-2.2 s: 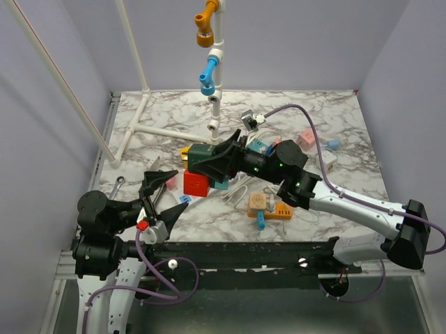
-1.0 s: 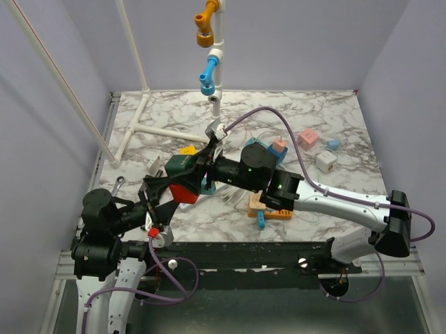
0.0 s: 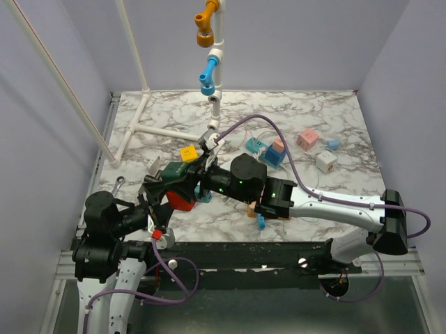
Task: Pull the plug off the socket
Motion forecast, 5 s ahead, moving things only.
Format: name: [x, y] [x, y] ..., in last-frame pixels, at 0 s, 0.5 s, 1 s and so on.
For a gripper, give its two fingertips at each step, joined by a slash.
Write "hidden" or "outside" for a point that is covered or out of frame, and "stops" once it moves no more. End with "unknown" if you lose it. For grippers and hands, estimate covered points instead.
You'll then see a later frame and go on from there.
dark green cube adapter: [175, 175] [177, 184] [182, 179] [198, 162] [207, 163] [199, 176] [192, 179] [192, 177] [193, 176] [196, 177] [197, 179]
red cube socket: [180, 198] [185, 207] [187, 202] [194, 186] [199, 190] [194, 201] [188, 203] [186, 198] stops
small teal plug: [203, 194] [206, 203] [208, 201] [215, 191] hidden hidden hidden hidden hidden hidden hidden
robot's left gripper: [177, 184]/[180, 200] [178, 193]/[177, 205] [178, 186]/[179, 209] [180, 181]/[190, 213] [191, 171]/[196, 203] [196, 183]/[193, 215] [197, 184]/[194, 208] [198, 186]/[195, 212] [198, 188]/[196, 206] stops
robot's right gripper: [166, 184]/[177, 170] [168, 190]/[180, 176] [171, 183]/[185, 170] [193, 160]/[207, 146] [195, 174]/[203, 157] [188, 188]/[192, 169] [183, 193]/[186, 172] [180, 190]/[183, 169] [184, 188]/[187, 167] [186, 186]/[189, 166] [189, 189]/[193, 169]

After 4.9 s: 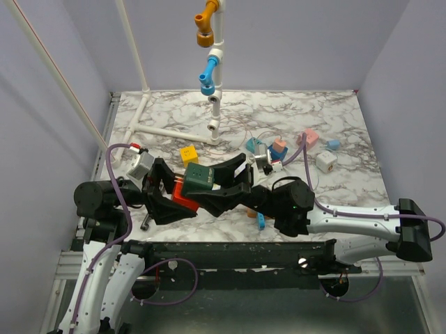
dark green cube adapter: [198, 180] [197, 181] [198, 188] [196, 193] [197, 191] [198, 191] [206, 190] [220, 177] [240, 156] [259, 138] [266, 136]
robot's left gripper: [198, 190]/[196, 209] [198, 192]/[196, 210] [195, 189]/[195, 210] [193, 195]/[193, 217] [192, 194]/[193, 215] [194, 195]/[194, 216] [197, 191]/[198, 213] [199, 189]/[199, 211] [195, 198]/[198, 217] [196, 192]/[199, 211] [197, 189]/[200, 209]
robot's right gripper: [189, 188]/[193, 168] [202, 173]/[210, 140] [189, 190]/[195, 155] [195, 206]/[197, 173] [190, 207]/[190, 185] [192, 208]/[192, 186] [200, 204]/[200, 181] [202, 203]/[203, 180] [260, 179]/[265, 151] [246, 146]/[261, 134] [247, 145]/[260, 138]

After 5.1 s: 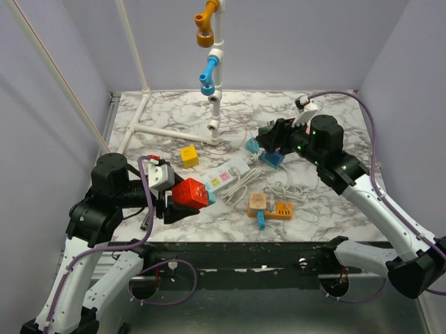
dark green cube adapter: [267, 135] [302, 146] [305, 156] [305, 156] [306, 157] hidden hidden hidden hidden [306, 157] [306, 157]
red cube socket: [190, 194] [190, 196] [189, 196] [189, 195] [189, 194] [191, 192] [193, 191] [194, 190] [195, 191] [195, 188] [193, 186]
small teal plug: [210, 198] [209, 200] [209, 200] [209, 199] [210, 197] [212, 197] [214, 198] [216, 199] [216, 200] [217, 195] [222, 197]
robot's left gripper: [197, 189]/[200, 209] [197, 191]/[199, 212] [197, 191]/[199, 211] [196, 190]/[199, 210] [196, 189]/[199, 210] [201, 188]/[201, 209] [206, 185]/[205, 205] [205, 186]/[204, 206] [205, 188]/[203, 208] [205, 183]/[204, 203] [205, 183]/[205, 203]
robot's right gripper: [259, 136]/[273, 134] [297, 144]/[312, 152] [300, 155]/[313, 164] [299, 152]/[314, 161] [301, 134]/[320, 145] [269, 141]/[282, 129] [248, 187]/[246, 160] [227, 208]/[223, 180] [216, 209]/[212, 182] [202, 205]/[202, 191] [206, 203]/[207, 194]

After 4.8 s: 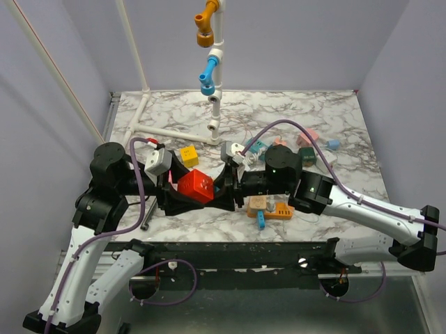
red cube socket: [195, 187] [191, 183] [186, 165] [178, 156] [172, 160] [172, 162] [171, 173] hidden hidden hidden [171, 173]
small teal plug: [218, 193] [227, 204] hidden hidden [324, 164] [327, 159] [324, 146] [317, 147] stops
robot's left gripper: [204, 183]/[204, 202] [201, 178]/[201, 199] [191, 160]/[198, 175] [172, 159]/[184, 166] [165, 159]/[177, 164] [163, 157]/[178, 164] [160, 151]/[179, 164] [183, 169]/[198, 187] [192, 172]/[206, 189] [188, 169]/[203, 184] [183, 167]/[199, 181]
robot's right gripper: [203, 202]/[204, 192] [220, 211]/[221, 203] [251, 157]/[257, 154] [299, 150]/[306, 152] [322, 162]/[328, 166] [327, 156]/[332, 161] [324, 141]/[329, 146] [319, 132]/[336, 148] [275, 123]/[299, 130] [232, 164]/[256, 159] [227, 174]/[245, 168]

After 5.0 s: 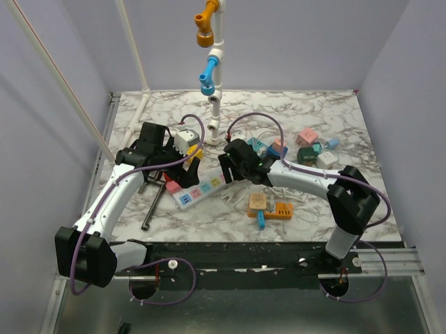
white power strip: [211, 183] [211, 184] [211, 188] [212, 191] [212, 190] [209, 182] [208, 180] [206, 181] [205, 183] stops
white plug with bundled cord: [240, 184] [240, 185] [239, 189] [239, 193] [239, 194] [237, 189] [236, 188] [238, 181] [238, 181] [224, 199] [213, 211]
teal power strip: [262, 150] [262, 151] [261, 152] [260, 155] [259, 159] [261, 163] [262, 164] [259, 161] stops
dark blue cube adapter: [275, 156] [275, 156] [275, 156] [275, 156] [275, 156] [272, 153] [270, 151] [266, 149] stops
salmon charger plug: [279, 145] [279, 146] [278, 146] [279, 146] [279, 145] [276, 140] [273, 138] [268, 138] stops
orange power strip: [270, 211] [270, 211] [270, 211] [273, 214] [277, 218] [277, 218] [277, 218] [276, 214] stops
tan cube adapter: [258, 202] [258, 202] [258, 202] [261, 206] [265, 212] [265, 212] [265, 212] [265, 208] [264, 205] hidden hidden
slim blue plug: [261, 220] [261, 220] [261, 220] [265, 223] [272, 228] [272, 228] [272, 228] [270, 225] stops
robot's left gripper: [183, 167]/[199, 181] [182, 166]/[198, 180] [183, 164]/[199, 179] [189, 168]/[204, 182] [198, 174]/[211, 185] [207, 177]/[214, 184] [208, 180]/[212, 182] [205, 180]/[209, 182] [200, 177]/[209, 181] [190, 160]/[204, 174] [182, 164]/[196, 181]
robot's right gripper: [227, 175]/[244, 168] [229, 177]/[238, 173] [233, 176]/[236, 175] [239, 185]/[242, 183] [236, 178]/[239, 176] [236, 174]/[240, 172] [237, 175]/[240, 173] [241, 168]/[245, 165] [243, 168]/[247, 165] [227, 178]/[230, 175] [204, 209]/[214, 197]

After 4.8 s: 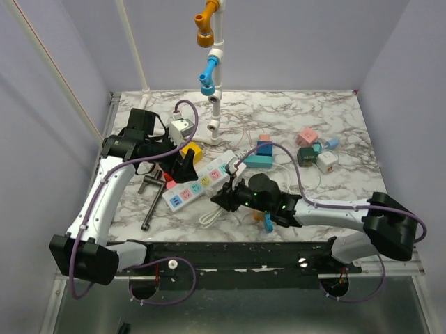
orange power strip: [276, 212] [276, 212] [276, 212] [276, 212] [277, 212] [278, 212] [278, 212] [276, 209] [271, 197] [269, 189] [268, 188]
slim blue plug: [268, 223] [268, 223] [268, 223] [268, 223] [270, 223] [270, 223] [271, 223] [269, 220] [266, 206] [266, 196] [267, 194]
robot's left gripper: [184, 161]/[198, 177] [181, 164]/[194, 182] [201, 174]/[207, 201] [245, 191]/[245, 217] [259, 198]/[258, 223] [263, 194]/[263, 219] [267, 197]/[267, 217] [264, 201]/[264, 216] [256, 184]/[261, 197] [252, 179]/[258, 190] [252, 179]/[259, 191]
robot's right gripper: [212, 198]/[214, 194] [199, 196]/[216, 181] [252, 180]/[276, 179] [275, 183]/[300, 189] [295, 150]/[318, 162] [288, 157]/[310, 168] [291, 166]/[313, 176] [293, 169]/[315, 180] [293, 171]/[312, 183] [283, 182]/[294, 198] [283, 173]/[289, 189]

